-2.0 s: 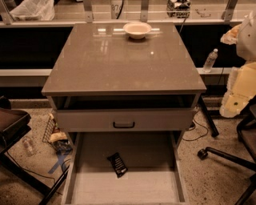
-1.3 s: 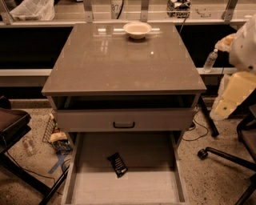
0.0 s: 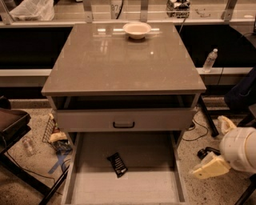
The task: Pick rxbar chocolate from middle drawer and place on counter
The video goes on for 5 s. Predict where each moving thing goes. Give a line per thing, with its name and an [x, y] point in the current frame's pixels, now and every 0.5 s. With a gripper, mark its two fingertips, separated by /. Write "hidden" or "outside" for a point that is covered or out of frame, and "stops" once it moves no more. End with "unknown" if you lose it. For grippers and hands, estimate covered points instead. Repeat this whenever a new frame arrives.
robot gripper with yellow fingers: [191, 173]/[220, 118] [191, 170]/[222, 116] [176, 173]/[212, 124] [153, 169]/[190, 131] [130, 156]/[166, 131] [122, 163]/[156, 141] [119, 166]/[153, 143] [109, 174]/[141, 149] [103, 178]/[133, 153] [99, 180]/[127, 155] [100, 179]/[125, 156]

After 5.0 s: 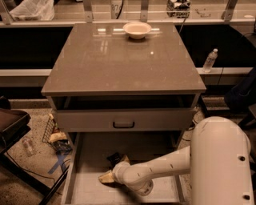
black rxbar chocolate bar: [118, 165] [118, 164] [116, 166] [114, 168] [115, 167] [126, 150] [138, 136] [143, 136] [143, 135] [145, 127] [149, 109]
robot gripper with yellow fingers: [100, 179]/[125, 156] [101, 176]/[123, 156] [103, 173]/[119, 158] [104, 170]/[116, 160] [106, 168]/[116, 159] [117, 150]/[127, 141] [129, 134]/[138, 125] [134, 134]/[142, 125] [134, 134]/[142, 124] [135, 125]/[144, 115] [138, 107]/[147, 97]

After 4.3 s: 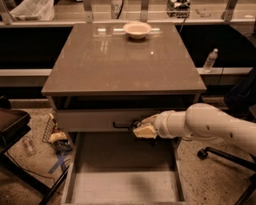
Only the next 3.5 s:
black rxbar chocolate bar: [143, 133] [147, 115] [152, 98] [151, 80] [140, 62] [136, 59] [134, 59] [133, 60]
robot gripper with yellow fingers: [134, 131]/[142, 121] [137, 113]/[146, 103] [140, 94]/[150, 86] [139, 76]/[149, 68] [128, 59]/[138, 51] [125, 55]/[135, 47] [124, 53]/[137, 44] [124, 52]/[141, 41]

